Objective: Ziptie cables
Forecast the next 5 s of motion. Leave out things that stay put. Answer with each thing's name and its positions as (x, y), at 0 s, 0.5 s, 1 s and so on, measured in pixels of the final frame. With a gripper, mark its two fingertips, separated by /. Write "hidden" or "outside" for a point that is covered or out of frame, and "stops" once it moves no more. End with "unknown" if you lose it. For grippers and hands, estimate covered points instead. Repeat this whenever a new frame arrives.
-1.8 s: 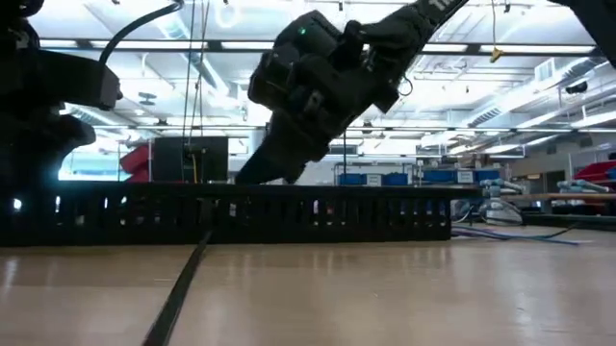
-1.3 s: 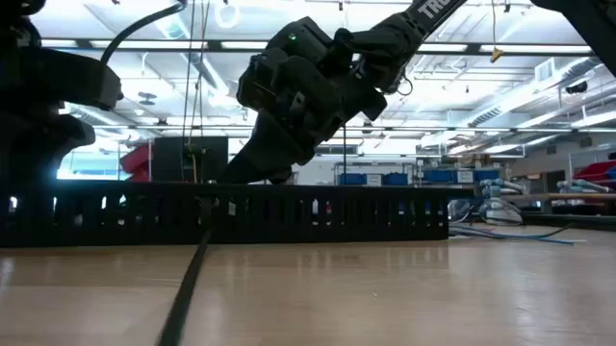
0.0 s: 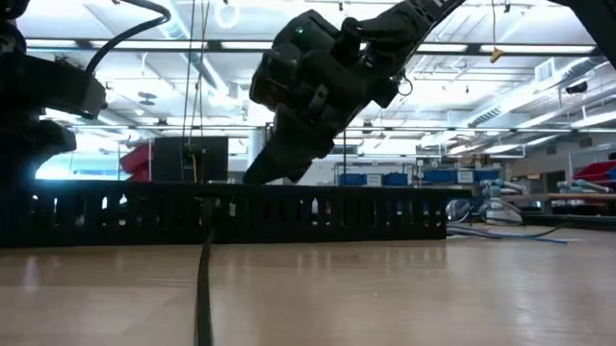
black cable tie strap: (203, 274) (189, 274) (198, 274) (201, 274) (201, 274) (201, 274) (212, 274) (212, 274) (201, 274) (190, 274) (184, 274)
left gripper: (17, 208)/(6, 202) (16, 208)/(4, 202) (18, 206)/(5, 200) (12, 200)/(2, 194) outside outside (10, 203)/(2, 197) (10, 203)/(2, 197) (7, 201)/(1, 195) (4, 198)/(0, 193) outside
right gripper: (243, 181)/(252, 185) (207, 181)/(231, 192) (200, 174)/(259, 189) (227, 164)/(272, 180) (275, 170)/(284, 173) (278, 167)/(287, 171) (270, 155)/(279, 161) (274, 170)/(283, 175) (264, 178)/(274, 183) (254, 186)/(265, 192) (246, 187)/(258, 193)

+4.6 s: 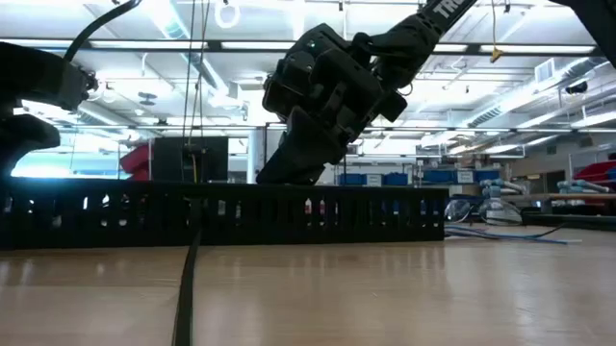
black slotted cable tray: (218, 213) (216, 213) (214, 213) (212, 213) (215, 214) (218, 214) (220, 214) (220, 214) (223, 214) (236, 213) (250, 212)
black cable tie strap: (188, 274) (183, 274) (179, 274) (174, 274) (179, 274) (183, 274) (188, 274) (188, 274) (196, 274) (231, 267) (237, 249)
bundle of blue, grey and black cables: (291, 227) (288, 227) (286, 227) (283, 227) (288, 227) (294, 227) (299, 228) (299, 228) (301, 227) (307, 225) (309, 224)
left gripper: (3, 198)/(0, 192) outside outside outside outside outside outside (15, 139)/(0, 149) (59, 160)/(23, 157) (122, 179)/(124, 170) (186, 84)/(179, 81)
right gripper: (252, 187)/(264, 193) (244, 187)/(257, 193) (237, 187)/(250, 193) (229, 186)/(244, 193) (229, 157)/(255, 175) (230, 128)/(267, 157) (230, 99)/(278, 138) (354, 105)/(336, 94) (357, 174)/(337, 148) (344, 187)/(338, 176) (358, 87)/(361, 92)

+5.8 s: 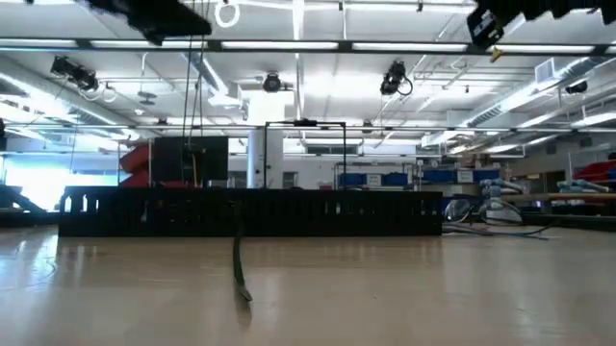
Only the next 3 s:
left gripper: (212, 31)/(159, 44) (166, 64)/(114, 89) (150, 81)/(113, 109) (135, 97)/(112, 129) (142, 103)/(115, 134) (152, 103)/(115, 133) (153, 104)/(115, 134)
right gripper: (506, 13)/(478, 49) (478, 39)/(487, 101) (482, 56)/(484, 117) (486, 72)/(481, 132) (497, 63)/(483, 126) (529, 44)/(500, 103) (562, 42)/(519, 97)

